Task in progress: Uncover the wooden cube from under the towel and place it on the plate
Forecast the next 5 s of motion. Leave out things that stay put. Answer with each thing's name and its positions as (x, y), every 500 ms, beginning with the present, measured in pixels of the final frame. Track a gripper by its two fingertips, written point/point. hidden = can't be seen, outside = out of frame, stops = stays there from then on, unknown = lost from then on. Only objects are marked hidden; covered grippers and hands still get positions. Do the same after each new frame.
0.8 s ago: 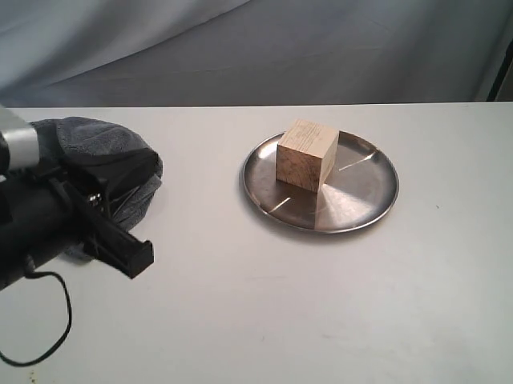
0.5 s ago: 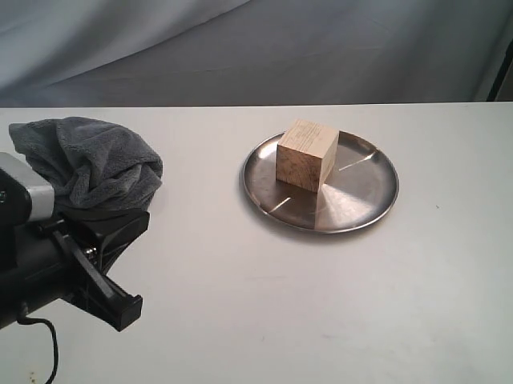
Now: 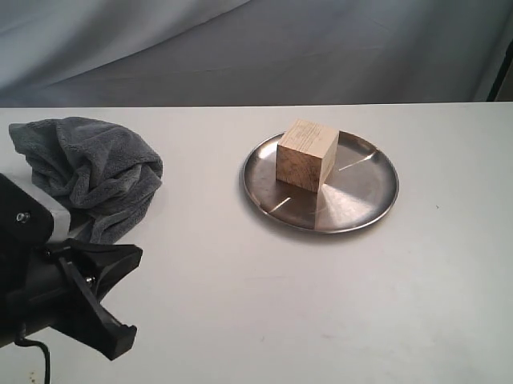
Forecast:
robot's left gripper: (144, 254)/(144, 254) (2, 246)/(2, 246) outside outside outside outside outside outside stops

